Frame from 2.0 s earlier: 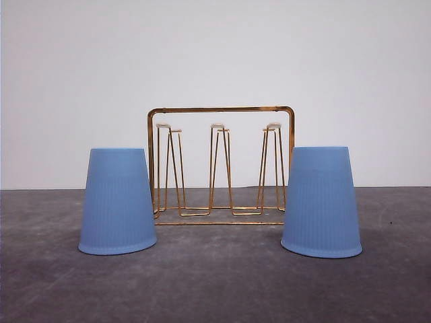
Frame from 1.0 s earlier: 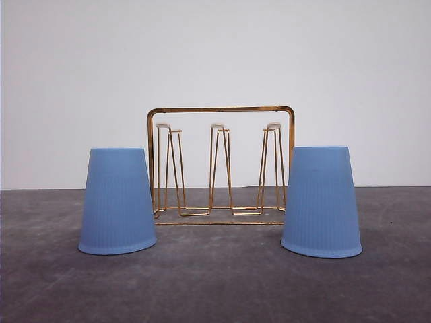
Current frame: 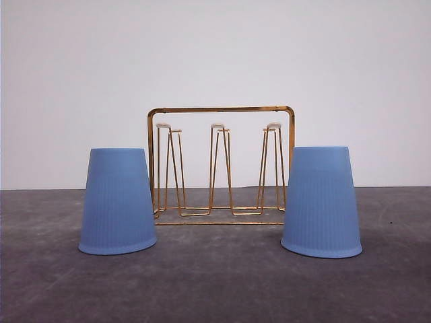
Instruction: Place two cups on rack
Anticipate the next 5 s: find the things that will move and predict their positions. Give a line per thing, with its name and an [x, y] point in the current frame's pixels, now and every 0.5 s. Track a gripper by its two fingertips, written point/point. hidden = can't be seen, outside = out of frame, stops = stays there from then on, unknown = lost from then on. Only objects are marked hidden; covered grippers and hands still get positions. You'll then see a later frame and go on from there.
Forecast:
blue ribbed cup: [118, 201] [118, 201] [118, 201] [118, 201] [124, 145] [134, 62] [154, 111] [160, 151] [159, 159] stops
robot's left gripper: outside outside [99, 94]/[125, 80] [123, 183]/[153, 181] [127, 158]/[142, 154] [138, 48]/[153, 42] [161, 96]/[176, 92] [153, 153]/[184, 149] [115, 96]/[142, 85] [28, 129]/[61, 116] [31, 121]/[64, 106]
robot's right gripper: outside outside outside outside outside outside outside outside [429, 49]/outside [347, 82]/[383, 101] [283, 167]/[322, 177]

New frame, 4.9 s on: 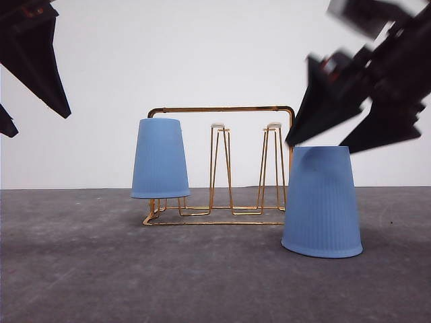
blue ribbed cup: [321, 202] [332, 189] [307, 90] [283, 91] [275, 145] [274, 159] stops
robot's left gripper: [31, 121]/[64, 106] [38, 114]/[70, 100] [36, 114]/[69, 101] [36, 112]/[69, 99] [41, 108]/[74, 95] [29, 116]/[64, 103] outside outside outside outside outside
robot's right gripper: [286, 147]/[325, 159] [297, 203]/[322, 209] [280, 72]/[304, 81] [256, 76]/[277, 82] [243, 164]/[277, 169] [280, 92]/[311, 101] [350, 76]/[385, 91] [378, 116]/[379, 117] [374, 112]/[375, 112] [373, 110]/[374, 111] [367, 100]/[369, 100]

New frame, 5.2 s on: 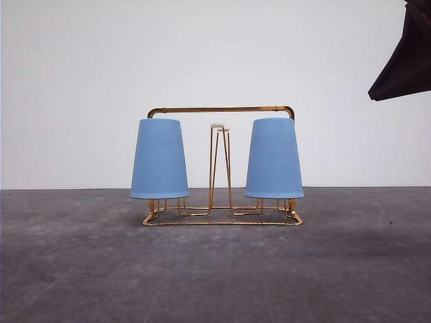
robot's right gripper: [366, 97]/[367, 97] outside outside outside stops

